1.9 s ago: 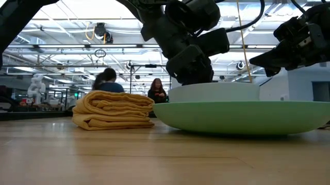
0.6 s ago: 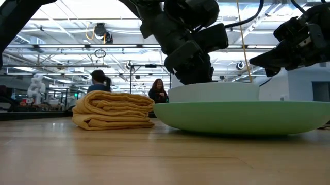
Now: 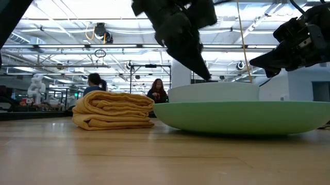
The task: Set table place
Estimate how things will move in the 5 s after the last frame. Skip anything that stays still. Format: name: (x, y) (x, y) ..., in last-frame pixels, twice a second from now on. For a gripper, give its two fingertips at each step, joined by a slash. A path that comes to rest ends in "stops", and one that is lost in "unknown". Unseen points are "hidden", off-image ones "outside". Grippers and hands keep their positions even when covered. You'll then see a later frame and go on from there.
robot's left gripper: (209, 77)/(207, 77) (206, 56)/(205, 55) (188, 38)/(187, 38) outside outside outside outside outside (89, 7)/(89, 7) outside (80, 20)/(80, 20)

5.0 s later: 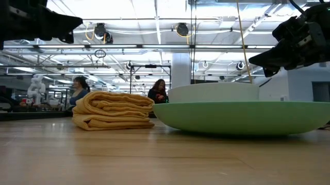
robot's left gripper: (80, 20)/(80, 20) (81, 34)/(81, 34) (84, 50)/(84, 50) (85, 52)/(85, 52) stops
robot's right gripper: (252, 66)/(252, 66) (247, 60)/(247, 60) (249, 55)/(249, 55) (250, 57)/(250, 57) (249, 55)/(249, 55) stops

